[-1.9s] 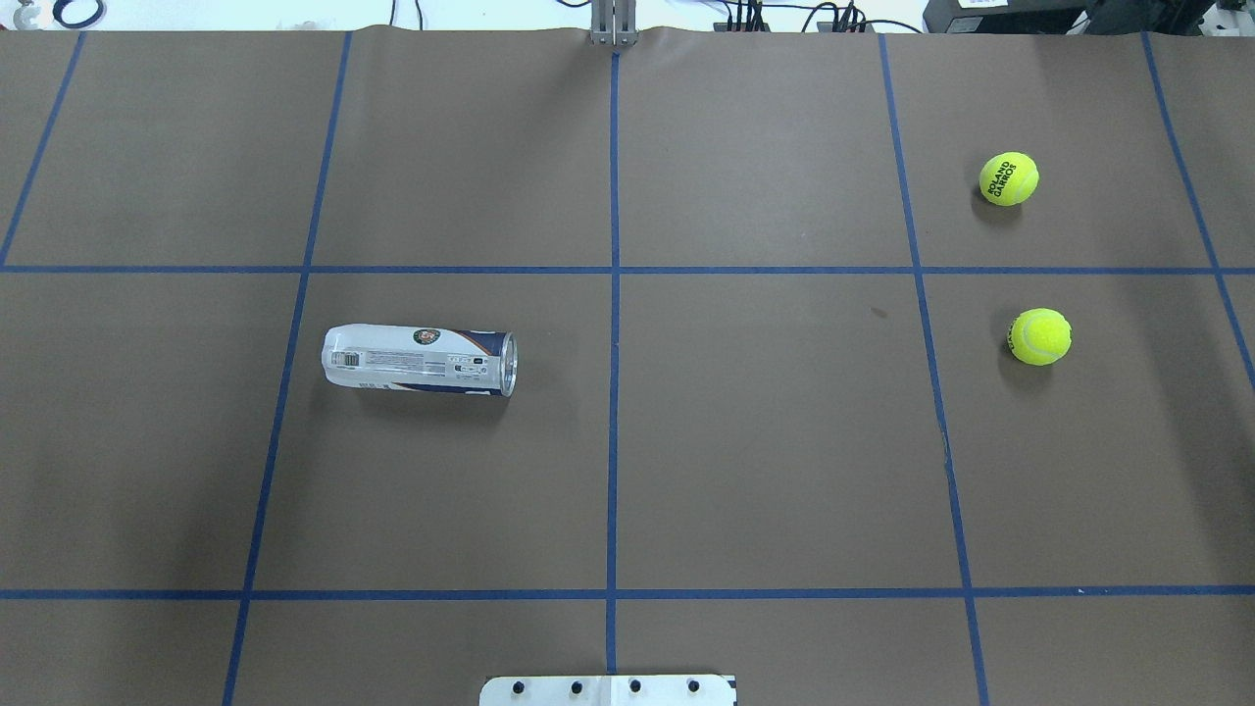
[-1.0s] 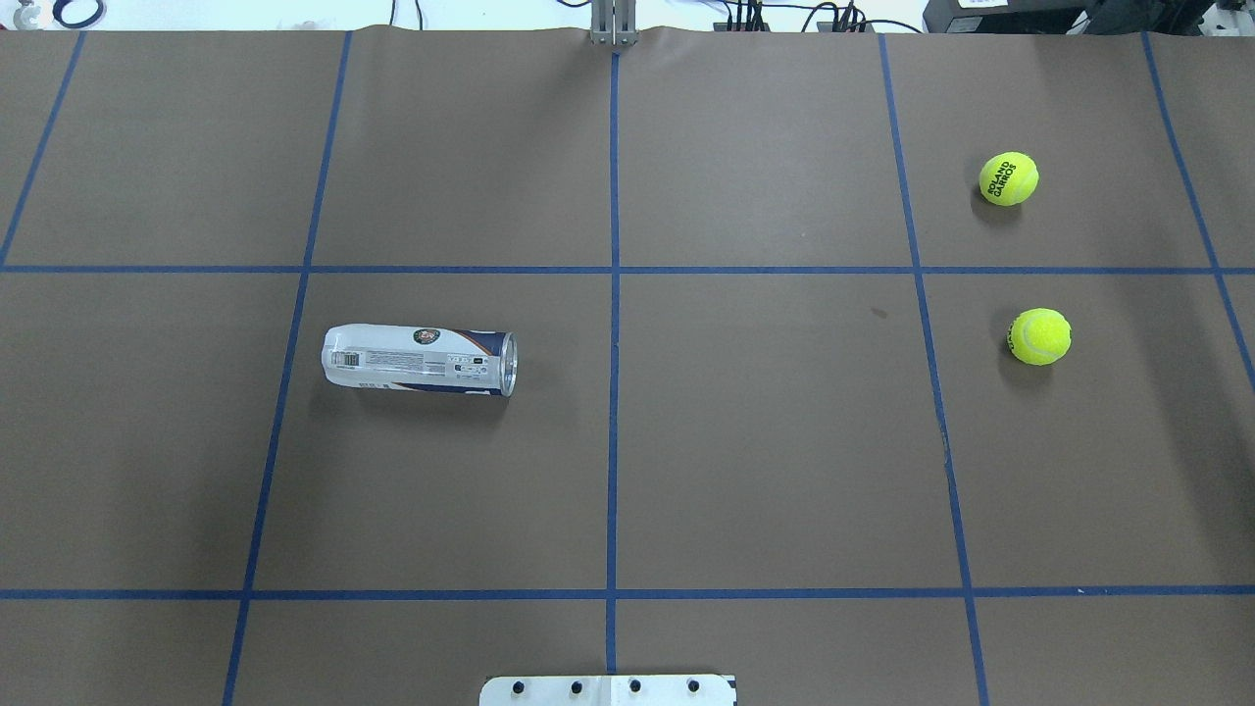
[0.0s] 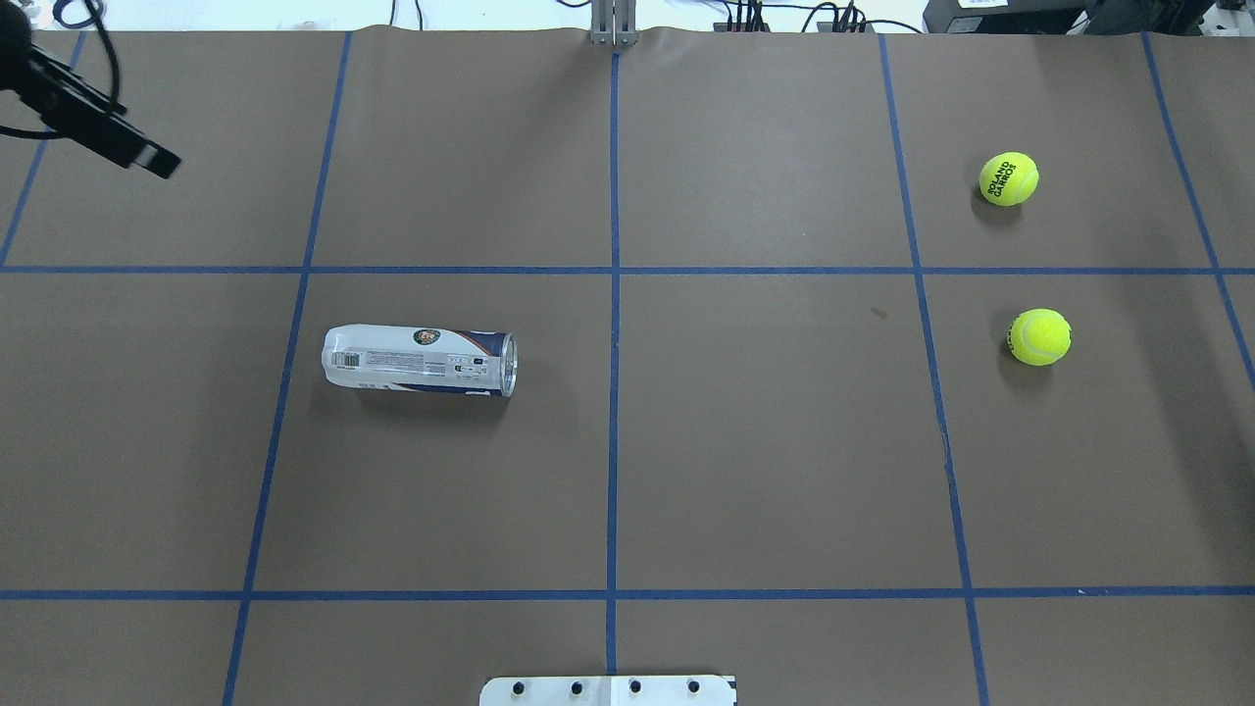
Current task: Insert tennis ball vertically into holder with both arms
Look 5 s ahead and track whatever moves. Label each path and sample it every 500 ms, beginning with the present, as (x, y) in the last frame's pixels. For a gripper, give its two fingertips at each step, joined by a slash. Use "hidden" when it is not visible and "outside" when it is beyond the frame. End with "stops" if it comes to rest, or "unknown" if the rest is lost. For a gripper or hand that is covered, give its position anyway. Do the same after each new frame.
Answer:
robot's left gripper: (124, 122)/(173, 170) (318, 191)/(351, 256) (405, 245)/(421, 323) (478, 281)/(485, 361) (490, 285)/(486, 361) (503, 306)/(497, 380) (511, 303)/(505, 376) (510, 305)/(504, 376) (508, 312)/(503, 383) (510, 323)/(505, 391) (512, 329)/(507, 395)

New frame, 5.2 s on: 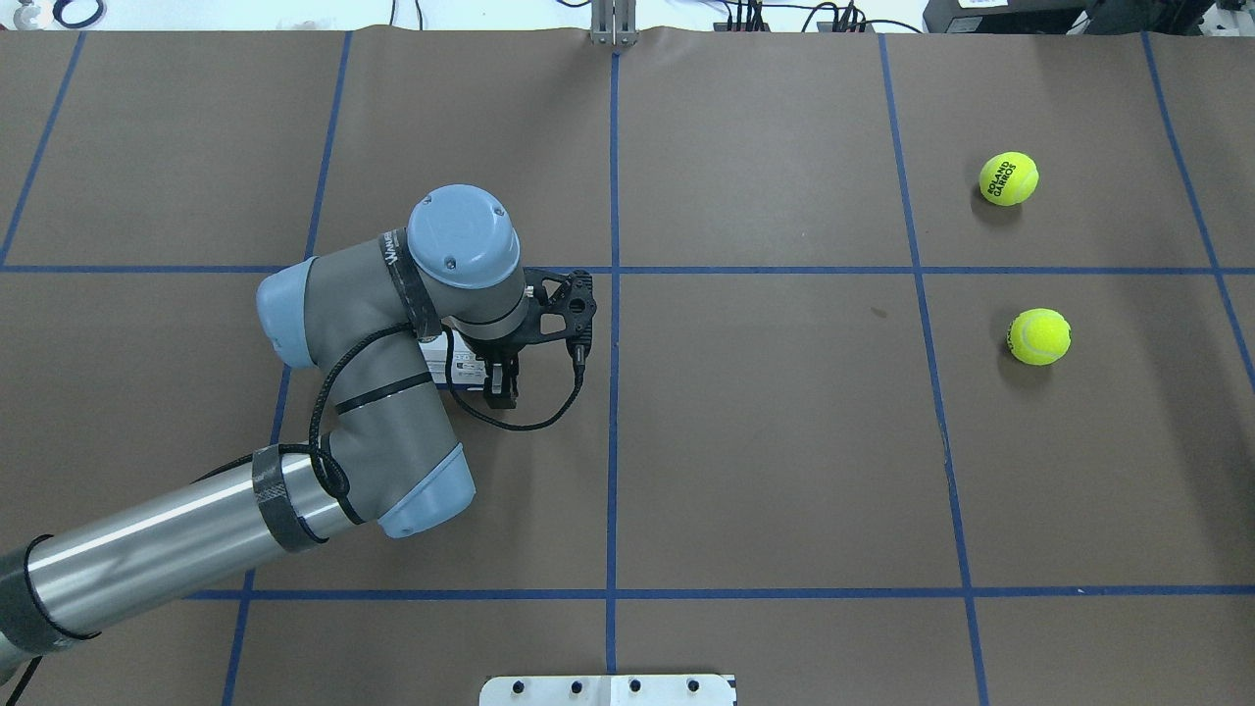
tennis ball can: (422, 357) (460, 326) (552, 283) (623, 221) (591, 228) (558, 234) (549, 250) (557, 266) (561, 274) stops
robot's left gripper: (512, 333)/(509, 392) (537, 296)/(537, 357) (614, 211)/(642, 275) (622, 110)/(678, 161) (545, 123)/(596, 166) (507, 156)/(553, 197) (518, 182)/(562, 224) (529, 200)/(573, 243) (534, 207)/(577, 250) stops

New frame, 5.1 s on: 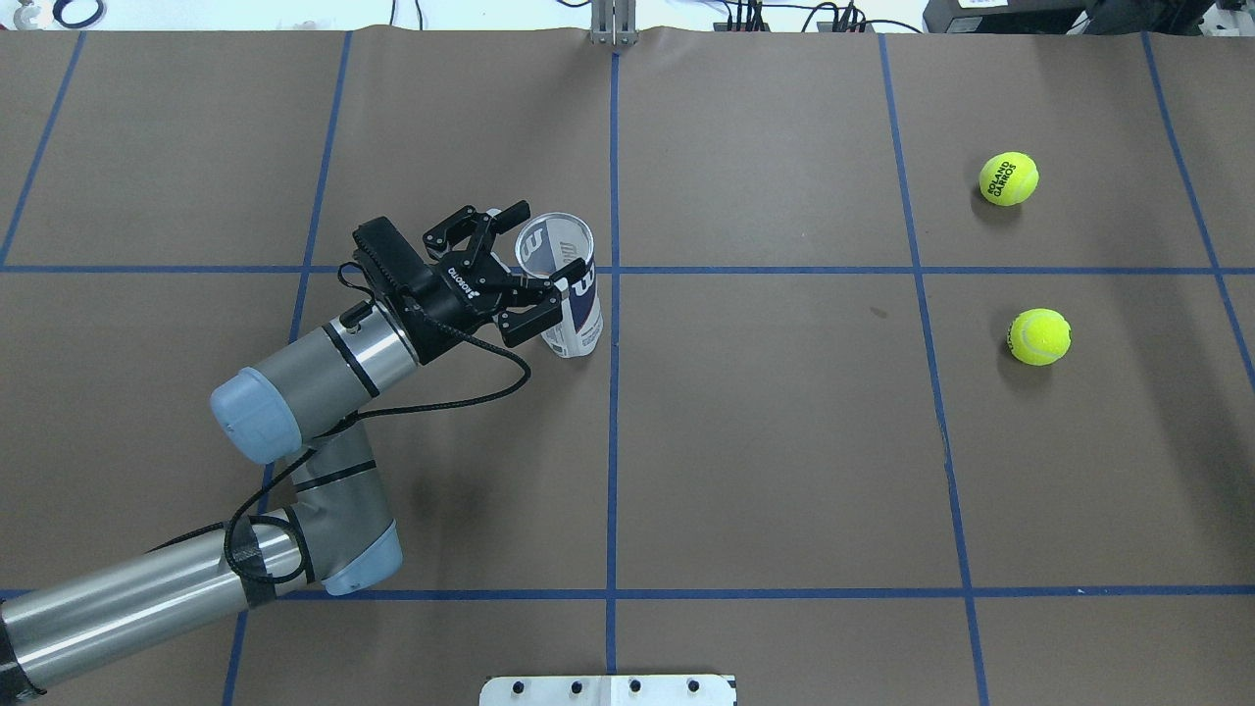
yellow tennis ball: (1039, 335) (1039, 335) (1039, 335) (1039, 335) (1039, 335) (1039, 335) (1039, 335) (1039, 335) (1039, 335) (1039, 335) (1029, 299)
robot's left gripper: (533, 209)/(583, 260) (534, 206)/(586, 260) (536, 196)/(589, 252) (495, 185)/(547, 247) (414, 224)/(461, 285) (406, 253)/(452, 310) (407, 264)/(453, 318) stops
robot's right gripper: outside outside outside outside outside outside (1137, 285)/(1207, 278) (1046, 315)/(1113, 308) (1013, 328)/(1079, 318) (1003, 334)/(1069, 322) (994, 327)/(1042, 318)

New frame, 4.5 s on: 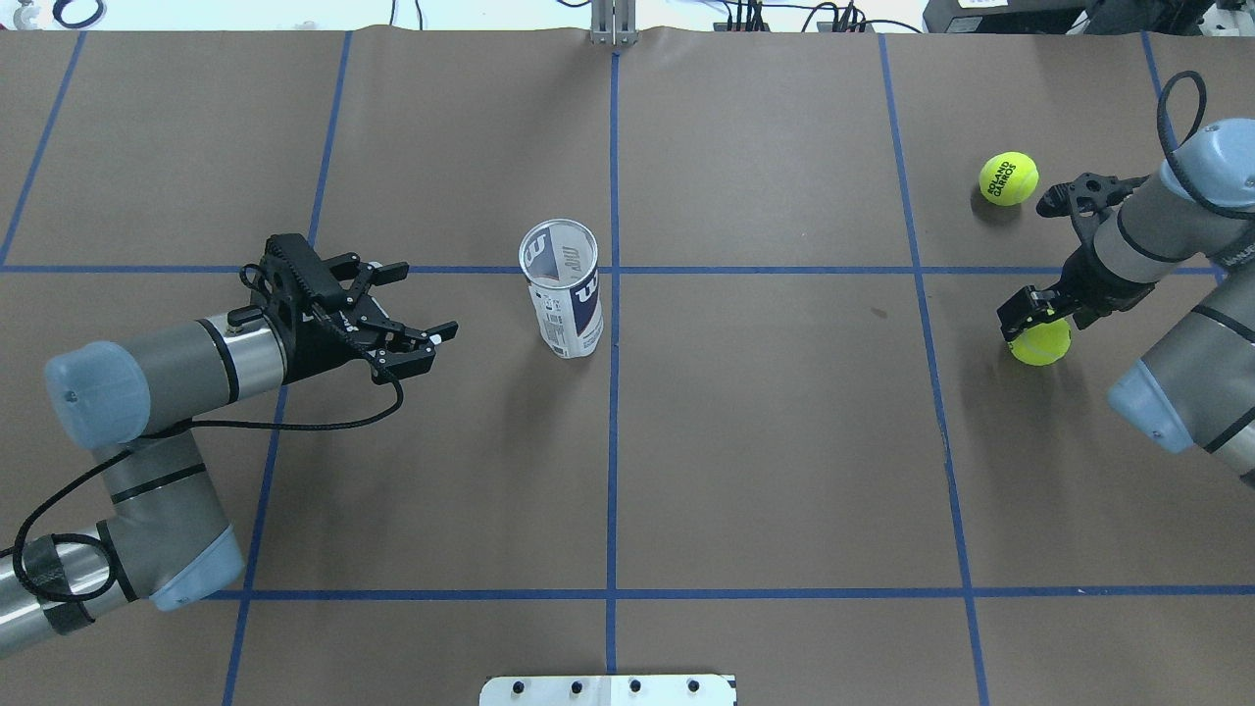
yellow tennis ball: (1039, 335) (1028, 295) (1017, 255) (1006, 215) (992, 198) (988, 195) (985, 192) (984, 190) (982, 188) stops
robot's left gripper: (410, 272)/(455, 326) (411, 271)/(456, 326) (416, 270)/(461, 325) (462, 303)/(504, 358) (509, 324)/(551, 379) (520, 302)/(566, 355) (524, 300)/(569, 352) (532, 297)/(578, 349) (537, 288)/(585, 339) stops
robot's right gripper: (1002, 334)/(1068, 323) (993, 325)/(1038, 317) (984, 259)/(1029, 253) (973, 203)/(1018, 199) (958, 185)/(1004, 183) (956, 183)/(1002, 182) (951, 179)/(997, 177) (950, 177)/(996, 175) (948, 176)/(994, 174) (947, 174)/(992, 171) (941, 168)/(987, 165)

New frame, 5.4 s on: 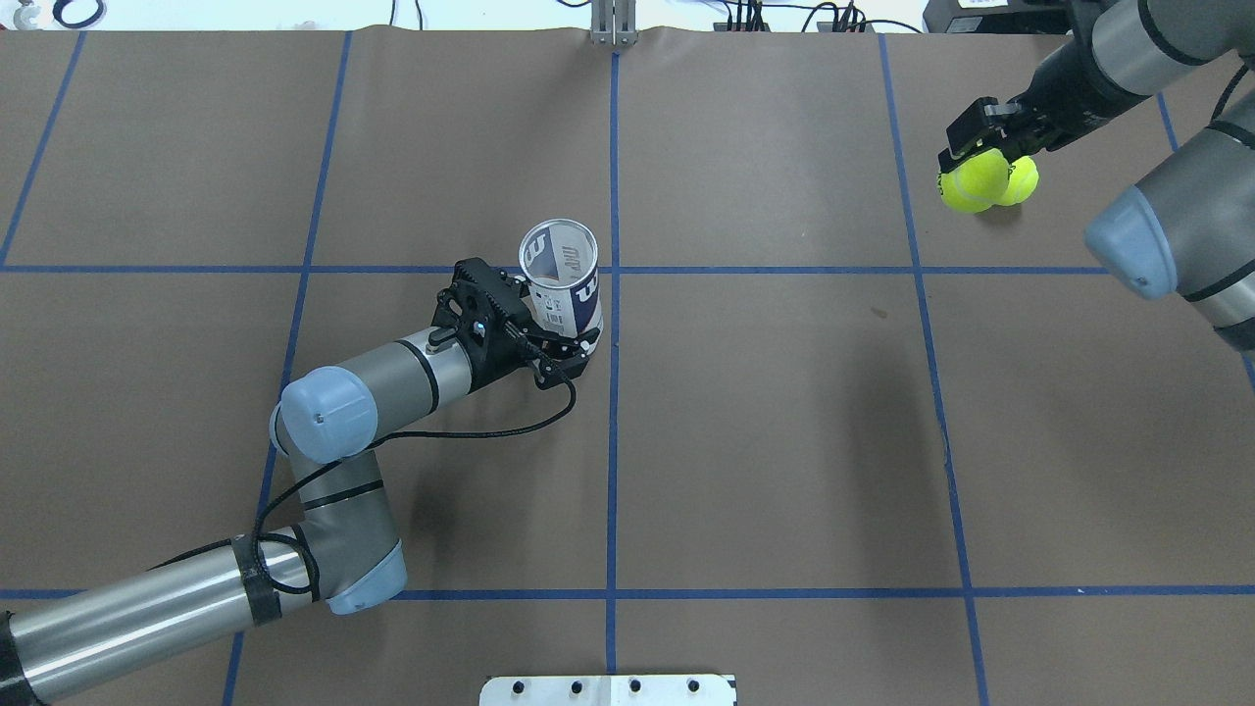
yellow tennis ball: (973, 180) (943, 170) (854, 149) (757, 151) (660, 153) (584, 170) (568, 201) (573, 213) (576, 222) stops
robot's right gripper: (939, 166)/(985, 164) (915, 156)/(961, 157) (823, 128)/(872, 138) (749, 107)/(801, 123) (637, 98)/(694, 121) (551, 143)/(611, 164) (534, 180)/(594, 197) (545, 190)/(604, 206) (546, 199)/(603, 214) stops

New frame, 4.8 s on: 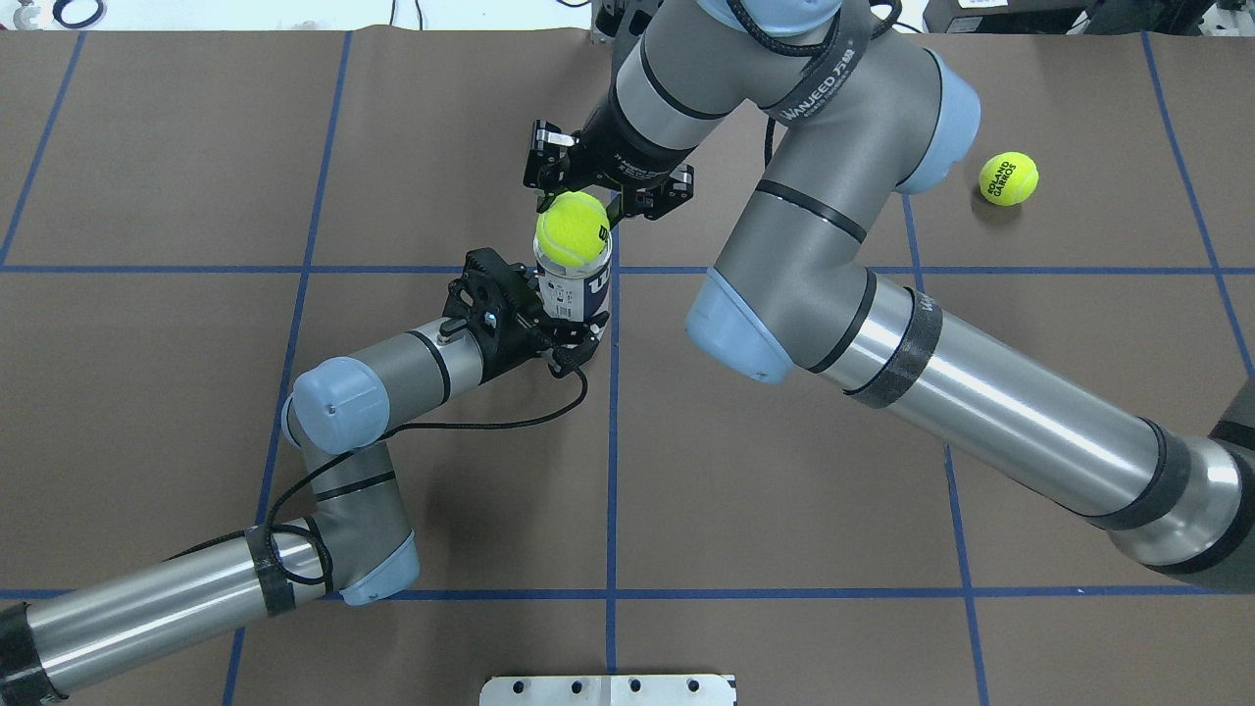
robot's left gripper: (566, 277)/(604, 315) (566, 276)/(604, 315) (564, 275)/(604, 316) (557, 271)/(604, 319) (553, 274)/(601, 323) (550, 275)/(598, 325) (546, 277)/(593, 327) stops
robot's right gripper: (543, 206)/(603, 220) (533, 196)/(619, 218) (533, 196)/(619, 218) (532, 195)/(618, 217) (538, 191)/(624, 213) (580, 150)/(663, 176) (724, 103)/(801, 120) (877, 72)/(949, 74) (952, 79)/(1024, 71) (992, 112)/(1064, 99) (1001, 146)/(1071, 131)

